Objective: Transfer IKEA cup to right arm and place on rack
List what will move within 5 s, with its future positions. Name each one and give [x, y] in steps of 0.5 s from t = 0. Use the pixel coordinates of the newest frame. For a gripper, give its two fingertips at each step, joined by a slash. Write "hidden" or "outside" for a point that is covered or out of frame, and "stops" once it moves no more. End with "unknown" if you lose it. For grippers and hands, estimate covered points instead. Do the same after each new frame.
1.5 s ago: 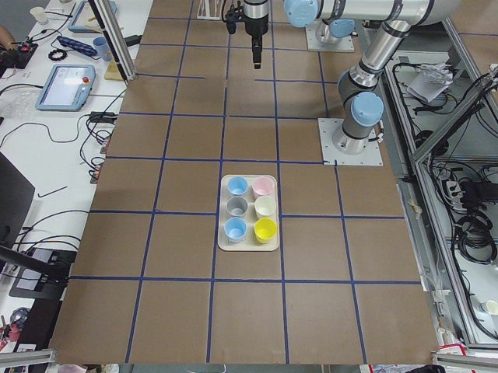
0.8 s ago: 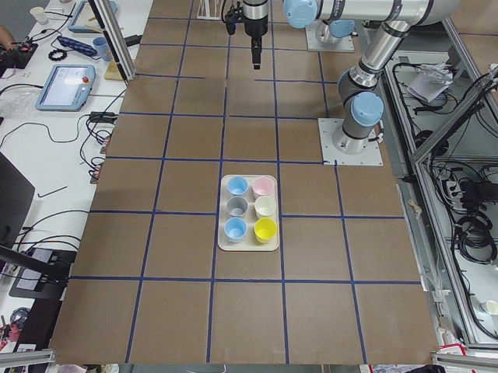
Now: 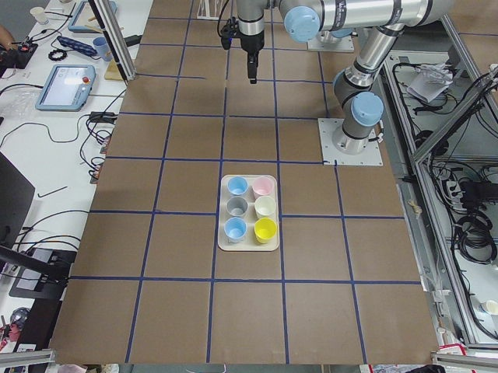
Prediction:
light blue cup: [237, 187] [237, 187] [237, 187] [237, 187] [237, 187] [237, 187] [237, 187] [237, 183] [237, 180] [229, 148] [220, 92]
robot's left gripper: [253, 84]/[255, 67] [249, 117]/[251, 98] [238, 152]/[244, 132] [229, 184]/[239, 164] [223, 199]/[234, 179] [222, 203]/[235, 184] [225, 204]/[237, 186] [229, 200]/[234, 192] [232, 192]/[233, 191] [225, 158]/[225, 157] [218, 95]/[218, 94]

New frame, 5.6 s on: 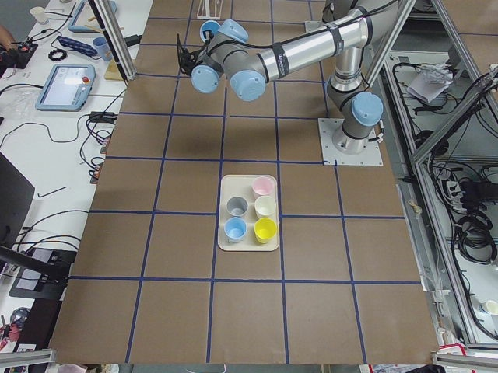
robot's left gripper: [215, 43]/[215, 42] [211, 14]/[211, 13] outside outside outside outside outside outside outside outside outside

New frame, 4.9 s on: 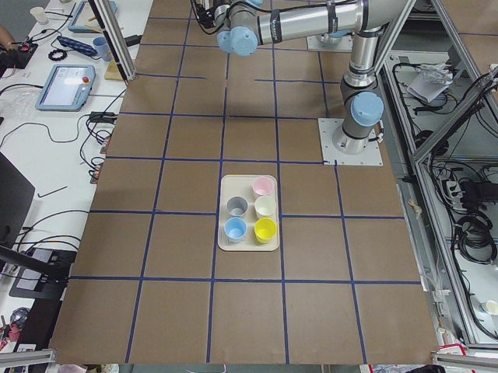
robot's left gripper: outside outside [224, 6]/outside [231, 25]/[221, 1] [245, 66]/[240, 41] [238, 95]/[238, 75] [231, 87]/[232, 70] [233, 78]/[233, 61] [241, 71]/[241, 55] stops

